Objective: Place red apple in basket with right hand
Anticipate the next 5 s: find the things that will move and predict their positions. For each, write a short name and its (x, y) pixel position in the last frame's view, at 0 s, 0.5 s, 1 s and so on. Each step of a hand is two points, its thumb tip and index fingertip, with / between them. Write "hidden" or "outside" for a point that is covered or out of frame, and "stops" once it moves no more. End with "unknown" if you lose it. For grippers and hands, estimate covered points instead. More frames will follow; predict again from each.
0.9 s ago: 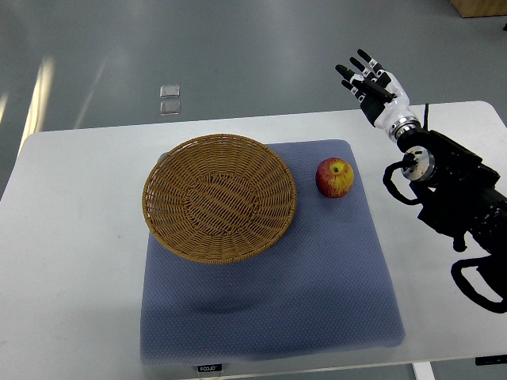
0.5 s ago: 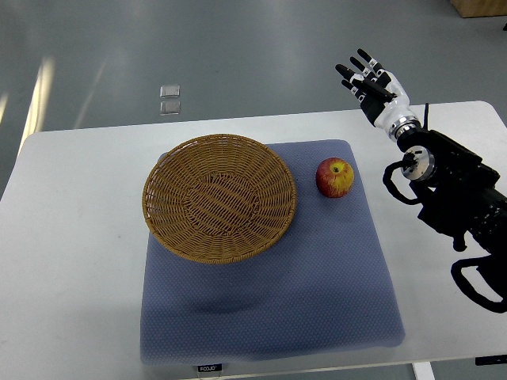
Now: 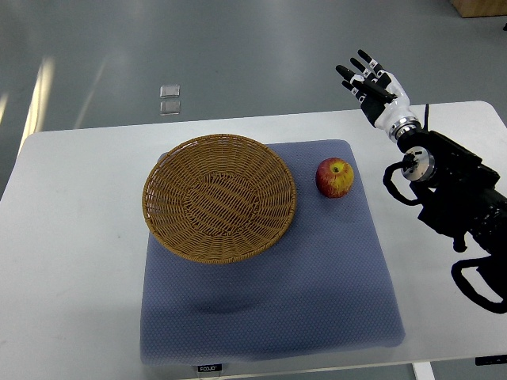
red apple: (334, 177) (334, 177) (334, 177) (334, 177) (334, 177) (334, 177) (334, 177) (334, 173) (317, 129) (263, 136) (224, 183)
white and black robot hand: (338, 68)/(360, 51) (325, 71)/(344, 45) (312, 93)/(314, 50) (310, 133)/(288, 77) (327, 158)/(294, 114) (344, 182)/(300, 151) (347, 194)/(305, 173) (341, 190)/(309, 174) (324, 146)/(294, 130) (272, 152)/(238, 138) (236, 198)/(201, 187)

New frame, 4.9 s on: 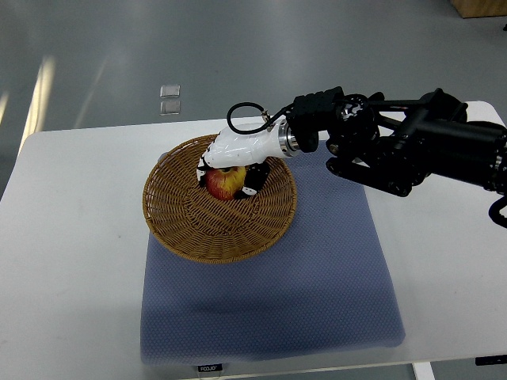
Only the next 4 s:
red apple: (225, 180) (222, 195) (223, 199) stops
white and black robot hand: (237, 196)/(201, 184) (233, 210)/(198, 199) (242, 209)/(189, 188) (252, 163)/(196, 131) (249, 81)/(214, 12) (288, 52)/(287, 11) (324, 33)/(350, 19) (343, 45)/(363, 42) (352, 54)/(368, 47)

